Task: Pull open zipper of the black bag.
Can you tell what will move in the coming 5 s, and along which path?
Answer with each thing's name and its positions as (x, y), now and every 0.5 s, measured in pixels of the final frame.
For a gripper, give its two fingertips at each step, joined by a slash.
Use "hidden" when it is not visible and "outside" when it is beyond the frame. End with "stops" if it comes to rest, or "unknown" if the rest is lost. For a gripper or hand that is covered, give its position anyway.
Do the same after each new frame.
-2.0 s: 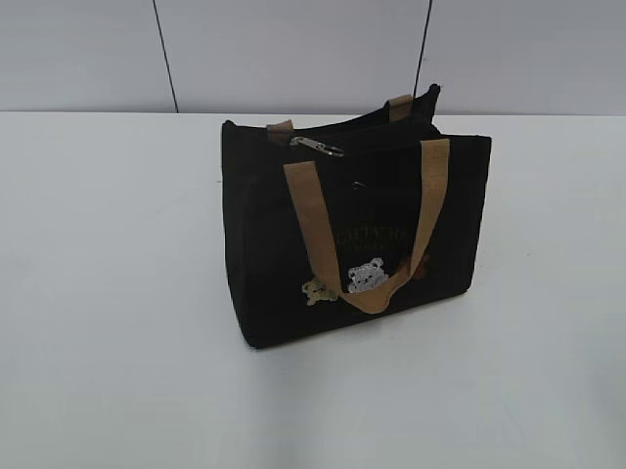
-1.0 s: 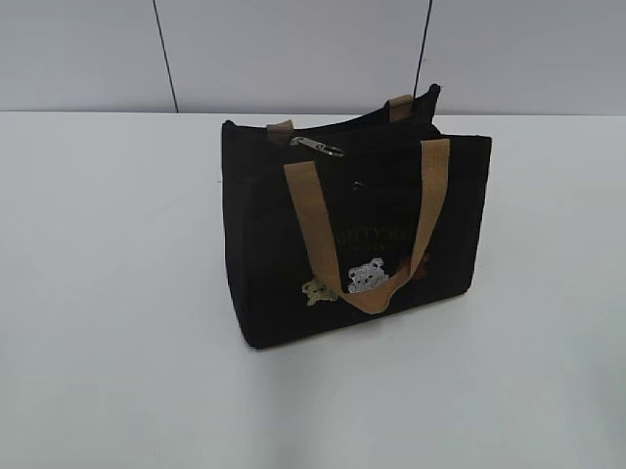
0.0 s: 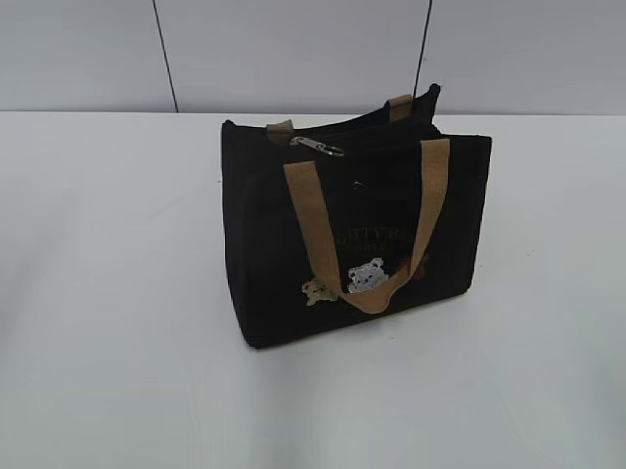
robot's left gripper: outside outside (161, 150)/(180, 188) (206, 131)/(216, 163) (252, 146)/(260, 175) (257, 143)/(260, 150) (258, 149)/(259, 151) stops
robot's right gripper: outside outside outside outside outside outside outside outside outside outside (453, 130)/(475, 91)

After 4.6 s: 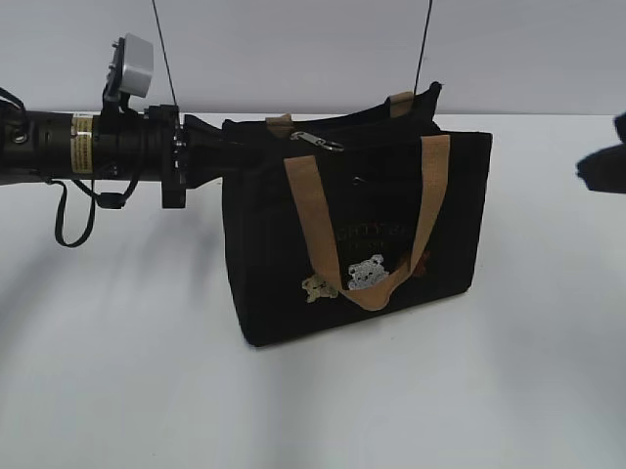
silver zipper pull: (317, 141) (317, 141) (317, 141) (317, 141) (317, 141) (317, 141) (317, 139) (316, 126) (314, 126) (313, 130) (313, 131)
robot's right gripper: (589, 177)/(617, 139) (411, 125)/(428, 82) (342, 151)/(352, 105) (334, 173)/(341, 129) (331, 163)/(339, 119) (330, 172)/(337, 131) (331, 162)/(335, 140) (335, 144)/(335, 144) (331, 131)/(331, 131) (329, 138)/(329, 138) (328, 140)/(329, 138)

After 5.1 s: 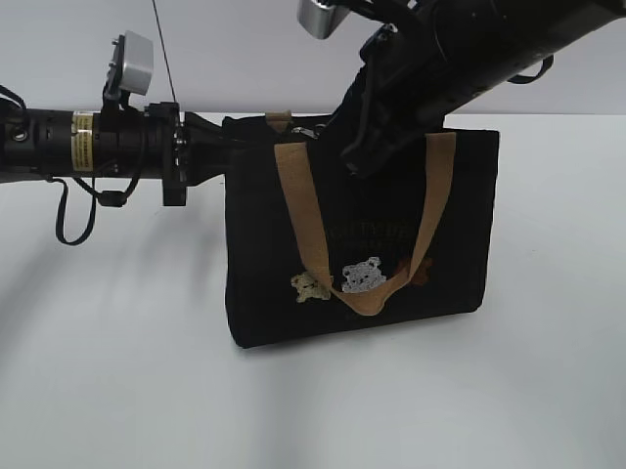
black tote bag: (358, 224) (358, 227) (358, 227) (359, 227) (359, 227) (360, 226) (361, 227) (361, 232) stops
silver zipper pull: (313, 131) (309, 135) (310, 136) (345, 127) (395, 119) (463, 97) (460, 100) (448, 130) (443, 143) stops
robot's left gripper: (259, 150)/(260, 152) (259, 150)/(260, 152) (259, 150)/(260, 152) (259, 151)/(259, 152) (259, 151)/(259, 152) (259, 151)/(259, 152) (258, 148)/(259, 150) (244, 123)/(252, 141) (148, 71)/(173, 84) outside/(26, 62) (9, 140)/(59, 134)
robot's right gripper: (327, 140)/(329, 138) (324, 136)/(326, 133) (326, 133)/(326, 133) (364, 100)/(364, 100) (426, 111)/(426, 111) (490, 84)/(490, 84) (480, 85)/(487, 80) (462, 97)/(503, 67) (465, 105)/(507, 75) (477, 111)/(523, 85) (498, 117)/(552, 97)

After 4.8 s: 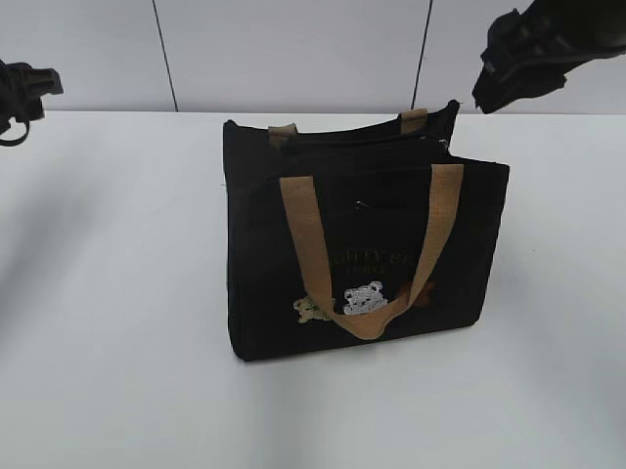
robot's left gripper: outside/(40, 110) (8, 173)/(61, 171) outside outside outside stops
robot's right gripper: (486, 106)/(534, 80) (559, 122)/(619, 111) outside outside outside stops

